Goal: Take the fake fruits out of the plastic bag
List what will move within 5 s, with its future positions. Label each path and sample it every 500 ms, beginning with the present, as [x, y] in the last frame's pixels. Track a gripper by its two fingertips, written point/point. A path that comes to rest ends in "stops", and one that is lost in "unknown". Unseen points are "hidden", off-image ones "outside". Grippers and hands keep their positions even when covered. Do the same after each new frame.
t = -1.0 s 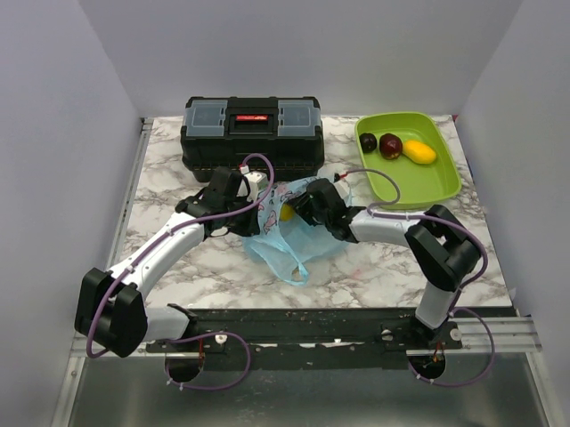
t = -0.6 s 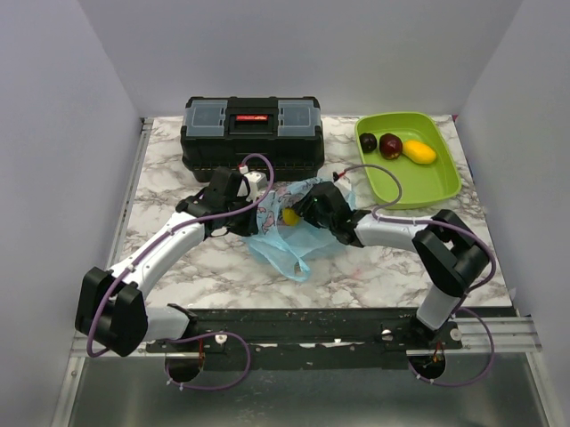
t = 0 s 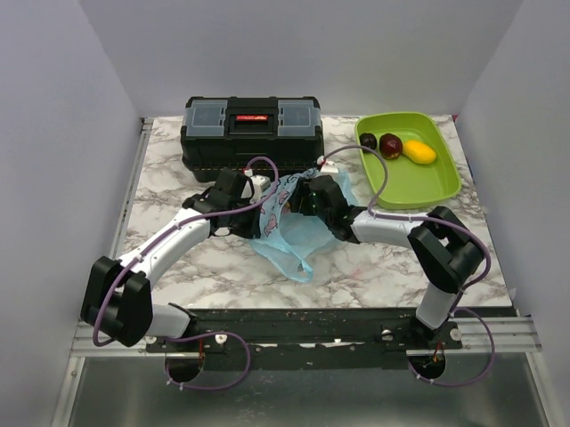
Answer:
yellow star fruit: hidden hidden hidden hidden hidden hidden [287, 203] [293, 203] [297, 185] [318, 159] hidden
light blue plastic bag: [301, 222] [301, 222] [305, 215] [303, 214] [303, 213] [304, 218] [304, 219] [302, 224] [303, 226] [295, 222] [271, 216]
robot's left gripper: [261, 235]/[261, 235] [262, 235]/[262, 235] [262, 235]/[262, 235] [262, 235]/[262, 235] [262, 235]/[262, 235] [261, 235]/[262, 236] [261, 236]/[262, 236] [261, 236]/[262, 236] [260, 235]/[260, 235] [242, 220]/[242, 221] [217, 207]/[217, 207]
robot's right gripper: [289, 199]/[304, 199] [281, 197]/[293, 196] [280, 197]/[301, 189] [291, 189]/[309, 184] [299, 181]/[308, 180] [297, 194]/[307, 192] [286, 198]/[296, 196] [290, 206]/[300, 204] [295, 187]/[305, 185] [318, 158]/[328, 157] [364, 160]/[377, 163]

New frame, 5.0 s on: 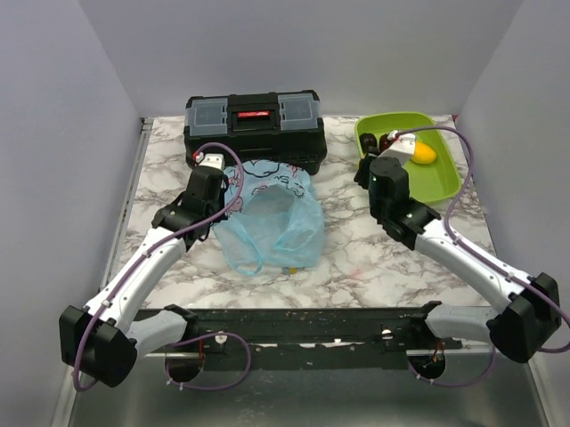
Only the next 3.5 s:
robot's left gripper: [216, 207]/[217, 207] [208, 205]/[223, 205] [214, 205]/[234, 207] [220, 207]/[239, 209] [223, 207]/[244, 210] [223, 204]/[245, 208] [206, 170]/[236, 178] [195, 160]/[226, 170]
robot's right gripper: [365, 160]/[378, 163] [385, 178]/[397, 180] [380, 168]/[390, 172] [376, 161]/[385, 166] [379, 156]/[398, 165] [393, 162]/[418, 171] [418, 183]/[448, 187] [462, 198]/[496, 207]

